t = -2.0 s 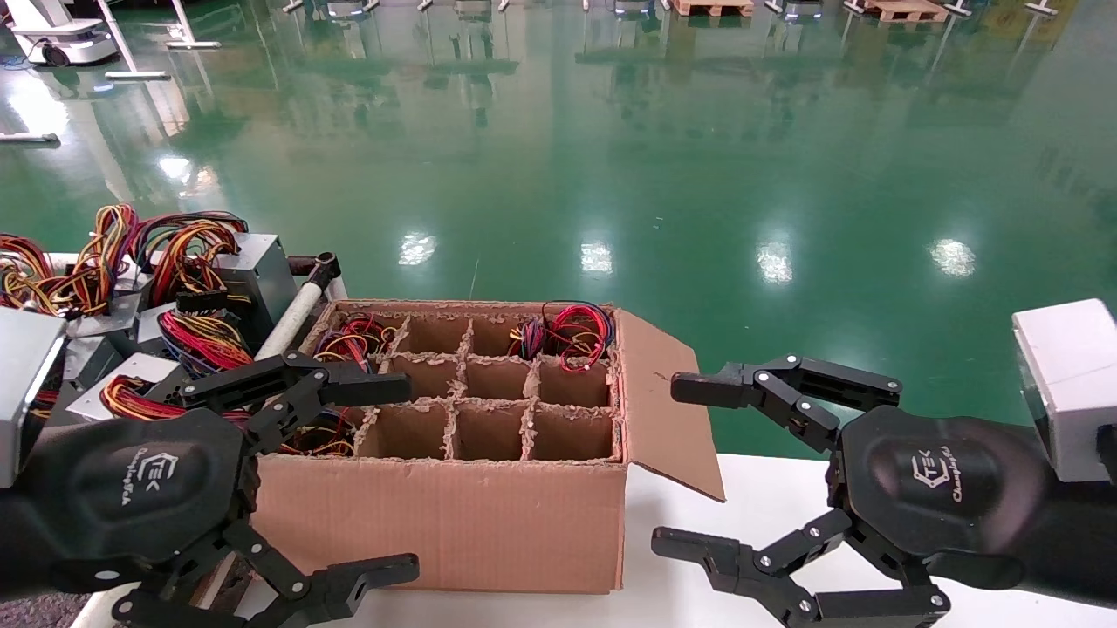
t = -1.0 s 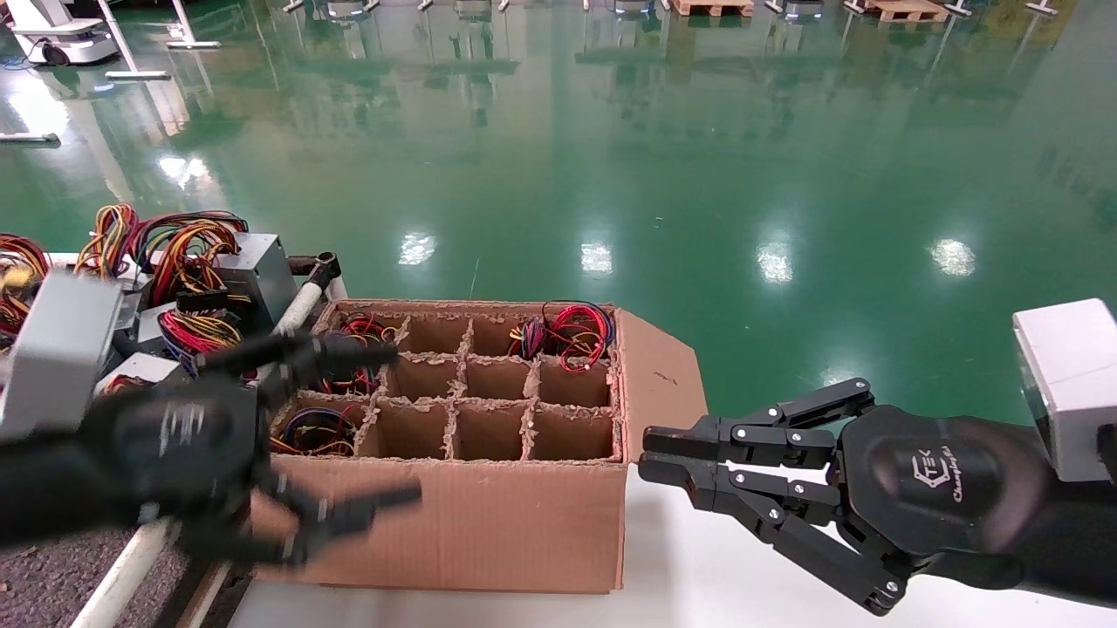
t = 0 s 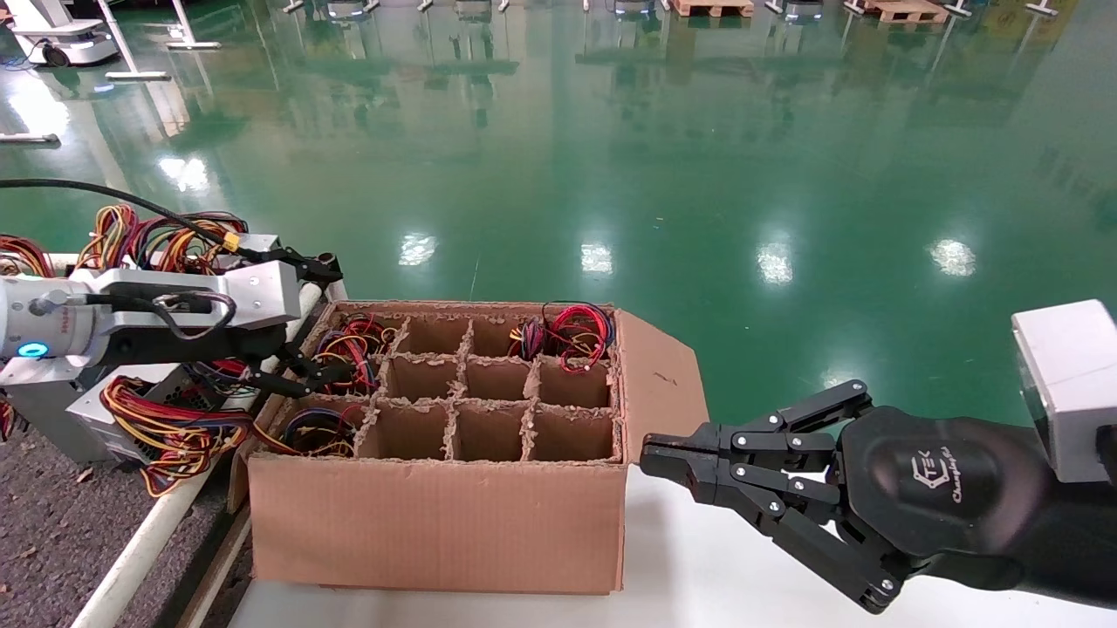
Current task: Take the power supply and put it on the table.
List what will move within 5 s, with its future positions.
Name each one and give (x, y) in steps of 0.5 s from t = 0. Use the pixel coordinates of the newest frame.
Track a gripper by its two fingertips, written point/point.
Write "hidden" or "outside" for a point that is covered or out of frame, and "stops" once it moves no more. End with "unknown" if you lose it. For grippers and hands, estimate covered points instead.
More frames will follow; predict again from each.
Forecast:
grey power supply with coloured cables: (347, 394) (347, 394) (347, 394) (347, 394) (347, 394) (346, 379) (309, 286) (205, 157) (63, 87) hidden hidden
robot's left gripper: (369, 348)/(358, 277) (353, 355)/(344, 288) (350, 359)/(342, 305) (353, 358)/(349, 329) (354, 352)/(353, 344) (338, 290)/(337, 286) (276, 150)/(273, 145) outside outside outside outside
robot's right gripper: (696, 438)/(697, 431) (696, 451)/(699, 420) (705, 482)/(711, 396) (717, 505)/(724, 381) stops

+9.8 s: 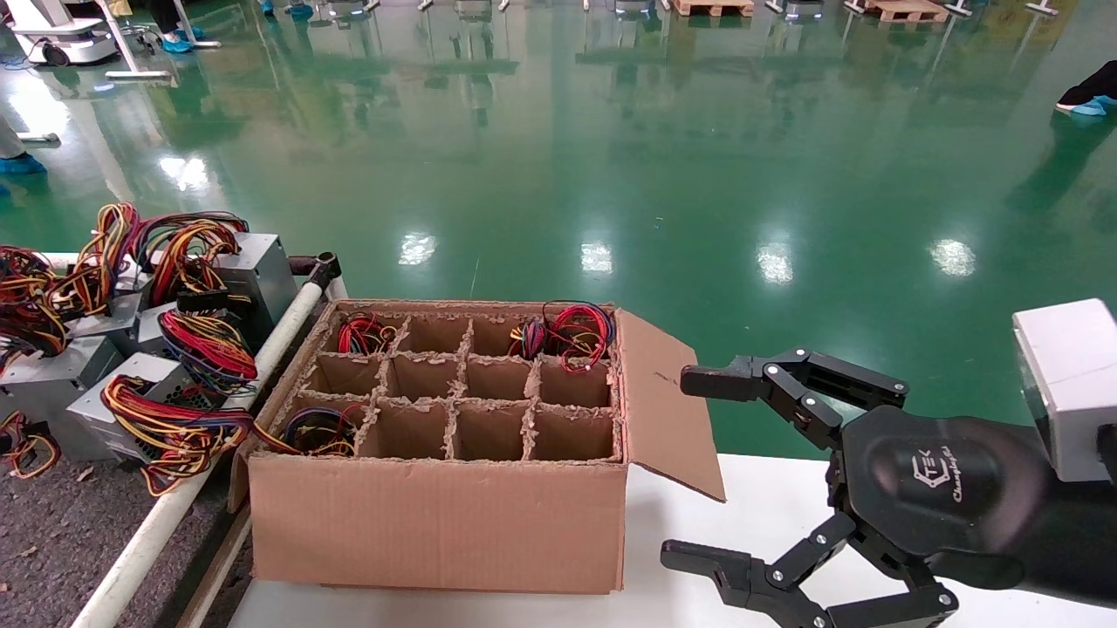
robot's left gripper: outside outside outside outside outside outside (27, 9)/outside outside outside (286, 67)/outside (378, 251)/(333, 162)

